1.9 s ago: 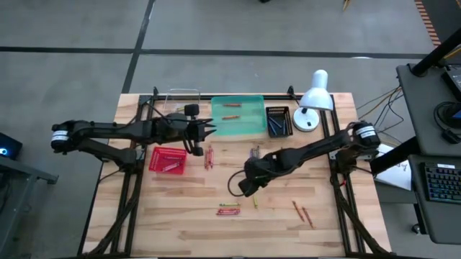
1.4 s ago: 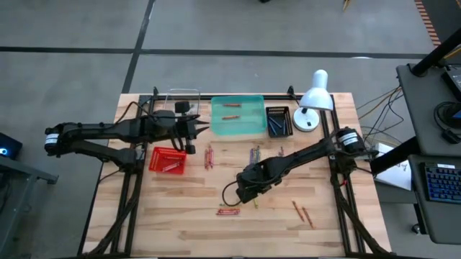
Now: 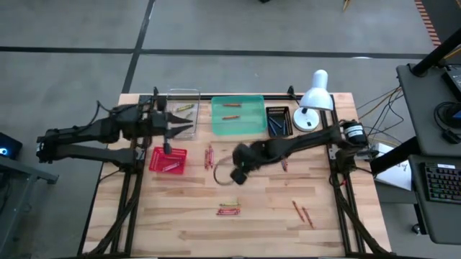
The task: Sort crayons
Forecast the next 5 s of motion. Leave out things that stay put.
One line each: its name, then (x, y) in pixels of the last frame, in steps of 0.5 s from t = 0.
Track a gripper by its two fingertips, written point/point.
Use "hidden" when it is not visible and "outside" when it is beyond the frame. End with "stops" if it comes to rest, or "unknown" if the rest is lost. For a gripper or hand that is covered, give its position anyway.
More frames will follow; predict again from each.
yellow crayon: hidden hidden (184, 94) (182, 97) (180, 103) (180, 105) (181, 111) (182, 115) (183, 118) (184, 121) (187, 127)
robot's left gripper: (193, 122)/(193, 124) (180, 117)/(180, 120) (179, 116)/(179, 119) (177, 114)/(178, 117) (177, 115)/(178, 117) (180, 115)/(180, 118) stops
robot's right gripper: (239, 167)/(240, 167) (202, 122)/(202, 122) (189, 96)/(190, 96) (179, 96)/(180, 96) (180, 100)/(180, 100) (181, 103)/(182, 102) (182, 109)/(183, 108) (183, 111)/(183, 110) (183, 111)/(183, 110) (182, 113)/(183, 109) (185, 114)/(186, 111)

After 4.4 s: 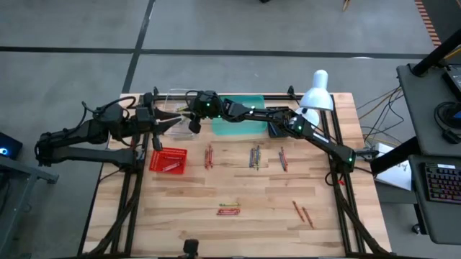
robot's left gripper: (181, 116)/(181, 118) (181, 116)/(182, 118) (190, 119)/(191, 121) (202, 128)/(202, 130) (209, 135)/(209, 137) (215, 135)/(215, 137) (225, 137)/(226, 139) (226, 134)/(226, 136) (227, 130)/(228, 132) stops
robot's right gripper: (182, 113)/(183, 110) (182, 113)/(183, 110) (205, 127)/(205, 125) (234, 156)/(234, 154) (258, 170)/(259, 167) (275, 161)/(277, 159) (287, 161)/(288, 160) (277, 158)/(280, 156) (272, 158)/(276, 156) (276, 160)/(281, 157) (277, 160)/(281, 157)

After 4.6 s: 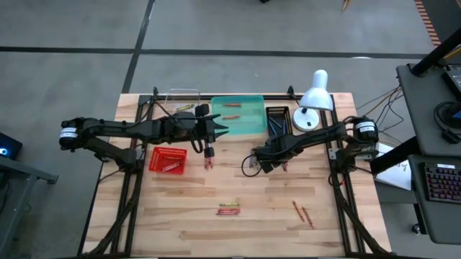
red crayon: (284, 156) (285, 156) (286, 156) (290, 156) (295, 155) (296, 154) (312, 152) (316, 150) (320, 148) (324, 147) (324, 147)
robot's right gripper: (277, 160)/(281, 157) (277, 159)/(281, 156) (274, 159)/(278, 156) (275, 158)/(280, 156) (278, 158)/(283, 156) (277, 160)/(281, 158) (276, 160)/(280, 159) (276, 158)/(276, 158) (271, 129)/(271, 129) (278, 113)/(278, 113) (275, 114)/(278, 113)

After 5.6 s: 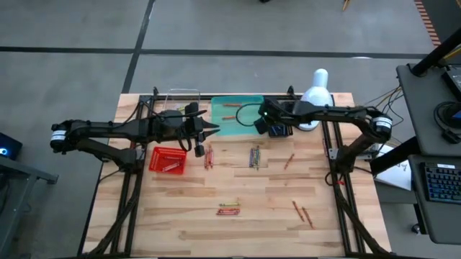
orange crayon: (289, 161) (289, 161) (289, 161) hidden hidden hidden hidden hidden hidden (231, 150) (230, 150)
robot's left gripper: (219, 127)/(219, 129) (219, 127)/(219, 129) (219, 127)/(219, 129) (219, 127)/(219, 129) (219, 126)/(220, 129) (219, 126)/(220, 129) (219, 126)/(220, 129) (222, 133)/(222, 135) (222, 146)/(222, 148) (229, 146)/(228, 154) (233, 149)/(232, 153)
robot's right gripper: (267, 118)/(270, 116) (276, 159)/(278, 158) (313, 155)/(313, 154) (313, 155)/(313, 155) (288, 163)/(288, 162) (289, 163)/(287, 158) (290, 164)/(289, 162) (280, 163)/(280, 163) (247, 155)/(247, 155) (229, 151)/(229, 151) (228, 151)/(228, 151)

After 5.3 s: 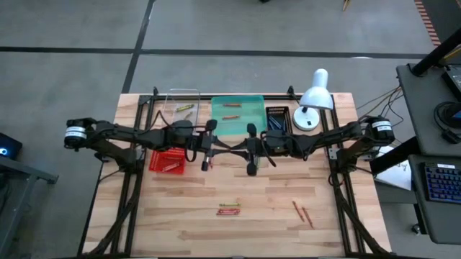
orange crayon: (230, 150) (230, 126) hidden hidden hidden hidden hidden (231, 113) stops
robot's left gripper: (232, 150)/(232, 151) (231, 129)/(231, 129) (229, 104)/(229, 104) (234, 103)/(234, 103) (232, 105)/(233, 107) (236, 104)/(236, 107) (230, 105)/(230, 107) (212, 104)/(212, 106) (205, 101)/(206, 103) stops
robot's right gripper: (229, 150)/(229, 149) (237, 138)/(239, 132) (245, 139)/(248, 134) (247, 141)/(248, 137) (247, 141)/(249, 137) (249, 143)/(251, 140) (274, 146)/(275, 145) (310, 150)/(311, 150) (318, 147)/(318, 147) (315, 153)/(316, 153) (322, 154)/(323, 154)

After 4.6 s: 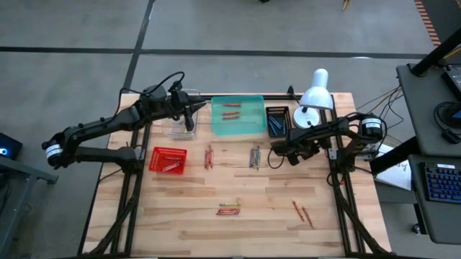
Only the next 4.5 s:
robot's left gripper: (205, 101)/(206, 103) (205, 101)/(206, 103) (205, 101)/(206, 103) (205, 101)/(206, 103) (205, 102)/(206, 103) (205, 102)/(206, 104) (205, 102)/(205, 104) (203, 99)/(204, 101) (199, 94)/(199, 96) (199, 94)/(200, 96)
robot's right gripper: (313, 153)/(314, 152) (322, 153)/(322, 153) (322, 149)/(323, 149) (323, 145)/(324, 145) (324, 142)/(325, 142) (324, 142)/(325, 142) (324, 143)/(325, 143) (324, 142)/(325, 143) (324, 146)/(325, 147) (326, 148)/(327, 148)

